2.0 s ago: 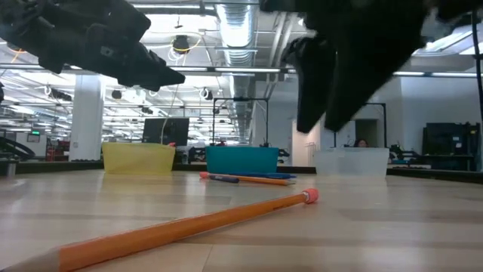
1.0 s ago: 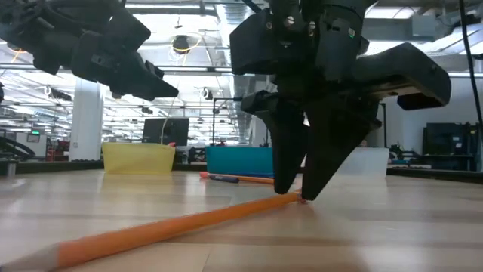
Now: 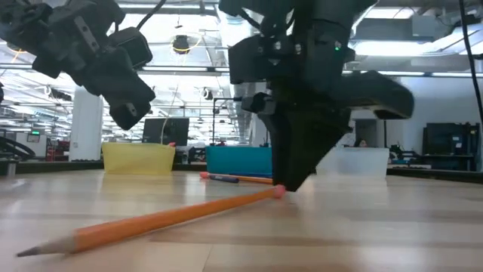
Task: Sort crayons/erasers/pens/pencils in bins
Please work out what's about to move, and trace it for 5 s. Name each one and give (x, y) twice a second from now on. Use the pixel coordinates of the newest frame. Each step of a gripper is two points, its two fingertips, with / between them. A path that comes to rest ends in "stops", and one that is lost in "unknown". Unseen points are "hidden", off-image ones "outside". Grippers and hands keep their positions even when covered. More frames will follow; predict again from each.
orange pencil with pink eraser cap: (151, 221) (154, 195) (154, 195) (154, 195) (163, 193) (169, 192) (188, 172) (161, 133) (134, 99) (119, 89) (125, 94)
robot's left gripper: (153, 97)/(153, 97) (142, 98)/(142, 98) (142, 104)/(135, 88) (144, 105)/(136, 88) (144, 105)/(136, 88) (143, 105)/(136, 88) (143, 106)/(136, 88) (143, 107)/(135, 85) (143, 104)/(134, 80) (144, 104)/(137, 83) (139, 102)/(138, 99)
robot's right gripper: (298, 190)/(285, 186) (298, 184)/(292, 182) (279, 173)/(270, 169) (270, 192)/(257, 185) (269, 197)/(264, 194) (270, 195)/(267, 192) (269, 169)/(266, 166) (241, 133)/(238, 130) (207, 100)/(204, 97) (194, 91)/(192, 88) (194, 89)/(192, 84)

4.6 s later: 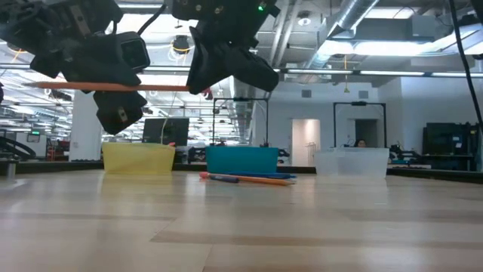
orange pencil with pink eraser cap: (116, 88) (127, 95) (137, 105) (168, 103) (173, 102) (170, 101) (168, 96) (168, 91) (158, 104) (158, 115) (158, 126)
robot's left gripper: (144, 102)/(138, 85) (140, 103)/(139, 100) (150, 106)/(149, 105) (178, 105)/(178, 104) (184, 104)/(184, 104) (176, 101)/(176, 101) (174, 94)/(174, 94) (173, 90)/(173, 90) (164, 103)/(164, 103) (159, 124)/(159, 124) (160, 136)/(160, 136)
robot's right gripper: (194, 91)/(192, 88) (193, 87)/(191, 83) (203, 76)/(198, 54) (242, 71)/(239, 53) (285, 77)/(285, 76) (313, 106)/(313, 106) (277, 95)/(277, 95) (277, 95)/(277, 95) (275, 90)/(275, 90) stops

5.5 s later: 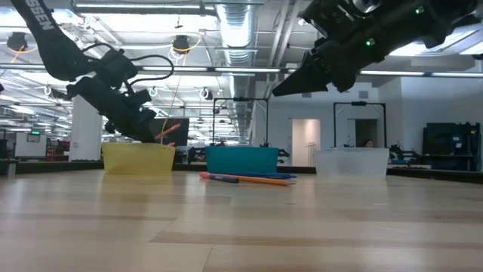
blue pen: (262, 175) (262, 175) (262, 175) (262, 175) (262, 175) (262, 175) (262, 175) (266, 171) (266, 157) (254, 118) (241, 133)
robot's left gripper: (154, 143)/(155, 143) (154, 140)/(157, 140) (181, 109)/(181, 109) (189, 75)/(189, 75) stops
robot's right gripper: (273, 92)/(273, 92) (272, 100)/(272, 100) (275, 126)/(275, 126) (285, 134)/(288, 135) (271, 142)/(277, 143) (266, 172)/(271, 170) (272, 182)/(275, 180) (274, 178)/(275, 177) (274, 161)/(275, 160) (256, 110)/(258, 110) (246, 142)/(248, 141)

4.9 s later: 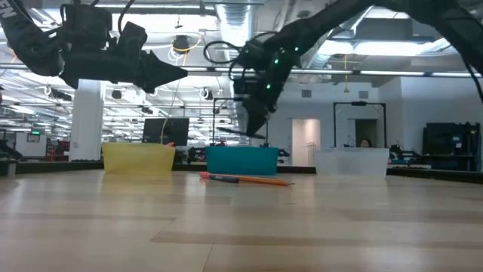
robot's left gripper: (188, 74)/(188, 74) (188, 74)/(188, 74) (188, 74)/(188, 74) (188, 74)/(188, 74) (187, 82)/(187, 82) (188, 81)/(188, 81) (187, 87)/(187, 87) (195, 88)/(195, 88) (196, 83)/(196, 83) (192, 88)/(192, 88) (194, 87)/(194, 87)
robot's right gripper: (247, 136)/(248, 135) (247, 151)/(249, 150) (249, 158)/(251, 158) (248, 154)/(251, 151) (254, 127)/(254, 127) (262, 99)/(262, 99) (277, 81)/(277, 81) (283, 77)/(283, 77) (292, 83)/(292, 83) (295, 91)/(295, 91) (320, 102)/(320, 102)

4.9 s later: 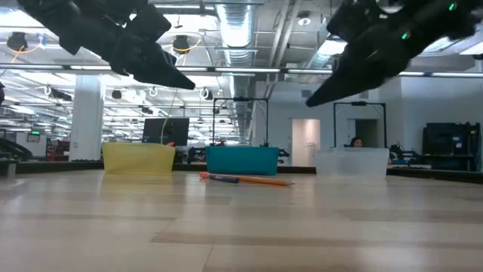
dark crayon: hidden hidden hidden hidden hidden hidden hidden hidden (395, 145) (373, 139) (335, 129)
robot's left gripper: (194, 87)/(194, 87) (191, 69)/(191, 69) (188, 65)/(188, 65) (184, 75)/(184, 75) (183, 72)/(183, 72) (183, 73)/(183, 73) (183, 73)/(183, 73) (183, 73)/(183, 73) (183, 73)/(183, 73) (183, 74)/(183, 74) (182, 82)/(182, 82)
robot's right gripper: (308, 101)/(308, 101) (402, 90)/(402, 91) outside outside outside outside outside outside (464, 150)/(468, 149) (357, 131)/(357, 130) (335, 130)/(336, 130)

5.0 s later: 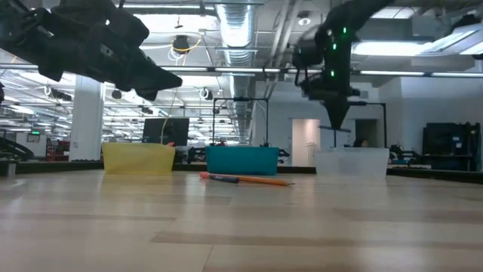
orange pencil with pink eraser cap: (247, 179) (247, 179) (247, 179) (247, 179) (247, 179) (247, 179) (247, 179) (247, 179) (249, 179) (247, 178) (262, 171)
robot's left gripper: (182, 82)/(182, 82) (188, 83)/(188, 83) (187, 96)/(187, 96) (186, 100)/(186, 100) (183, 100)/(183, 100) (185, 94)/(185, 94) (185, 97)/(185, 97) (185, 97)/(185, 97) (184, 100)/(184, 100) stops
robot's right gripper: (335, 130)/(336, 130) (344, 162)/(345, 162) (347, 169)/(349, 169) (343, 153)/(348, 152) (323, 126)/(324, 126) (294, 140)/(295, 141) (268, 153)/(275, 158) (261, 176)/(269, 177) (269, 192)/(275, 190) (275, 190)/(276, 190) (285, 178)/(285, 178)

